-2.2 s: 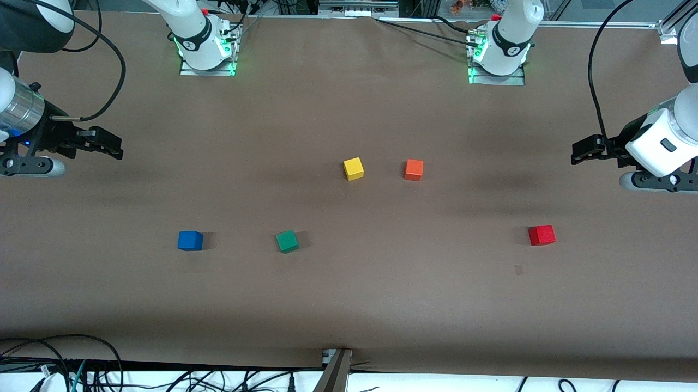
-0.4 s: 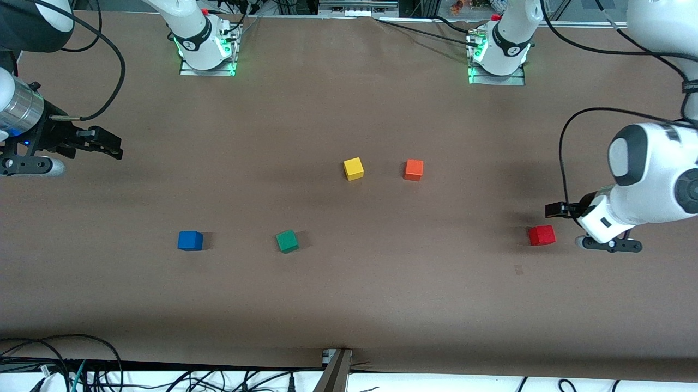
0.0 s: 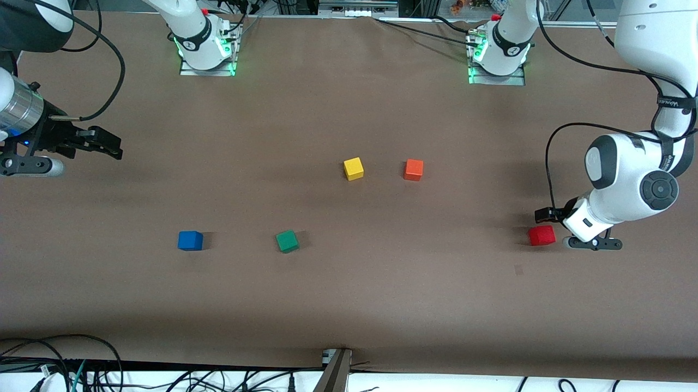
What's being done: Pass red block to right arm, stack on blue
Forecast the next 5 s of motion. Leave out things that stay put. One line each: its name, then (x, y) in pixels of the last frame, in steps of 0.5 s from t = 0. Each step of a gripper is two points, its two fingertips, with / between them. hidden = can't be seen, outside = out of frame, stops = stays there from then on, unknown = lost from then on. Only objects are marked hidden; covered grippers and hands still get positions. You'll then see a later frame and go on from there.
red block: (542, 235) (542, 235) (542, 235) (540, 235) (552, 240) (556, 238) (537, 234) (490, 232) (438, 229) (391, 213) (351, 193)
robot's left gripper: (537, 221)/(567, 222) (532, 228)/(561, 229) (528, 232)/(556, 232) (528, 233)/(550, 232) (540, 238)/(558, 239) (545, 234)/(565, 238) (532, 224)/(549, 236) (493, 219)/(502, 237) (434, 216)/(437, 238) (386, 199)/(387, 224) (352, 181)/(350, 206)
robot's right gripper: (75, 155)/(118, 156) (75, 155)/(118, 156) (75, 155)/(118, 156) (76, 154)/(118, 155) (76, 154)/(119, 155) (76, 155)/(119, 156) (76, 155)/(119, 156) (76, 155)/(119, 156) (77, 155)/(119, 156) (116, 167)/(156, 164) (190, 167)/(215, 160)

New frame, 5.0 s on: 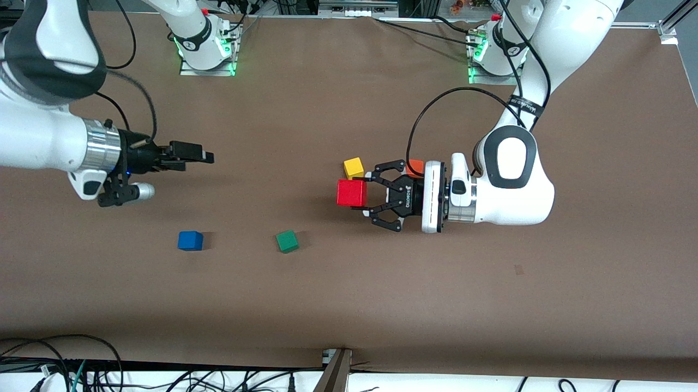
red block: (351, 193) (336, 194) (321, 196) (316, 195) (315, 198) (316, 206) (316, 214) (313, 216) stops
robot's left gripper: (352, 181)/(351, 206) (331, 184)/(331, 209) (320, 186)/(320, 211) (317, 185)/(317, 211) (316, 185)/(315, 211) (317, 188)/(317, 213) (321, 204)/(323, 229) (308, 205)/(310, 231) stops
robot's right gripper: (188, 167)/(213, 159) (228, 184)/(230, 185) (249, 198)/(236, 201) (268, 212)/(252, 209) (294, 217)/(282, 214) (301, 218)/(290, 216) (302, 219)/(291, 217) (317, 218)/(309, 216) (311, 222)/(303, 220) stops

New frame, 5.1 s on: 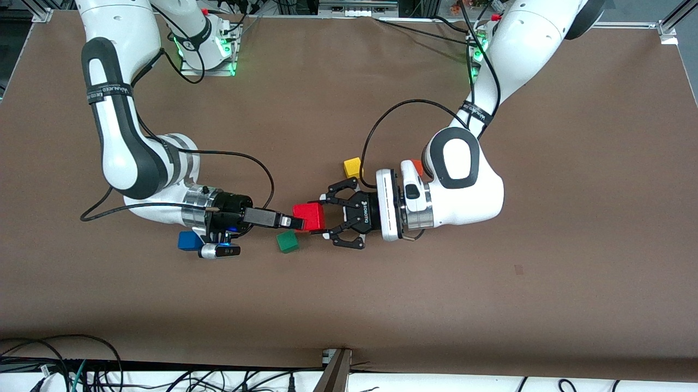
red block: (309, 217) (288, 219) (265, 221) (221, 221) (181, 226) (163, 231) (168, 230) (173, 229) (178, 231) (180, 236) (181, 238)
robot's left gripper: (308, 206)/(310, 231) (312, 198)/(315, 239) (318, 203)/(323, 246) (369, 229)/(377, 270) (440, 227)/(452, 260) (491, 226)/(516, 248) (549, 226)/(584, 242) (604, 191)/(646, 200) (599, 165)/(640, 166) (595, 153)/(637, 153) (583, 150)/(627, 152)
robot's right gripper: (310, 225)/(305, 223) (304, 228)/(298, 227) (265, 229)/(260, 227) (223, 230)/(227, 225) (171, 233)/(184, 228) (152, 236)/(168, 232) (159, 230)/(176, 227) (163, 232)/(181, 229) (169, 238)/(187, 235) (170, 242)/(188, 240) (172, 245)/(190, 242)

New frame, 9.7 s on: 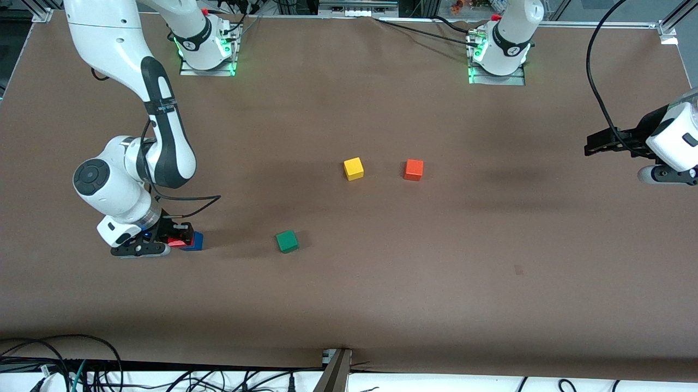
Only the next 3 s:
robot's right gripper: (170, 243)/(188, 242) (169, 243)/(188, 242) (161, 243)/(192, 242) (154, 245)/(186, 244) (128, 222)/(161, 223) (82, 163)/(120, 163) (76, 133)/(114, 132)

